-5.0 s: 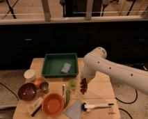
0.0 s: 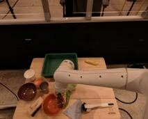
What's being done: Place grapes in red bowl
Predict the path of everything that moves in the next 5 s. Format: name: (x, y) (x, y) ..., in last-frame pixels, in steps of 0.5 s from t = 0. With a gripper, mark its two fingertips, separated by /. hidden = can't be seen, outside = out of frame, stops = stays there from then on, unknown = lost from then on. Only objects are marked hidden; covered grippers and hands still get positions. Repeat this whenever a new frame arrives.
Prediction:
bunch of dark grapes: (60, 100) (60, 100) (59, 99) (59, 99) (58, 99) (58, 98) (57, 98) (57, 97) (57, 98) (56, 99) (54, 101)
robot's right gripper: (59, 97)/(58, 97) (57, 97)/(56, 97) (56, 97)/(55, 97) (55, 97)/(54, 97) (55, 96)/(54, 96) (54, 96)/(53, 96) (55, 96)/(54, 96) (55, 96)/(53, 96) (60, 96)/(48, 96) (63, 95)/(44, 96) (62, 95)/(44, 96)

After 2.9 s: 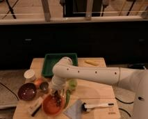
bunch of dark grapes: (57, 98) (57, 97) (57, 97) (56, 99) (54, 101) stops
robot's right gripper: (55, 96)/(54, 96) (55, 96)/(54, 96) (59, 96)/(49, 96) (63, 95)/(44, 96) stops

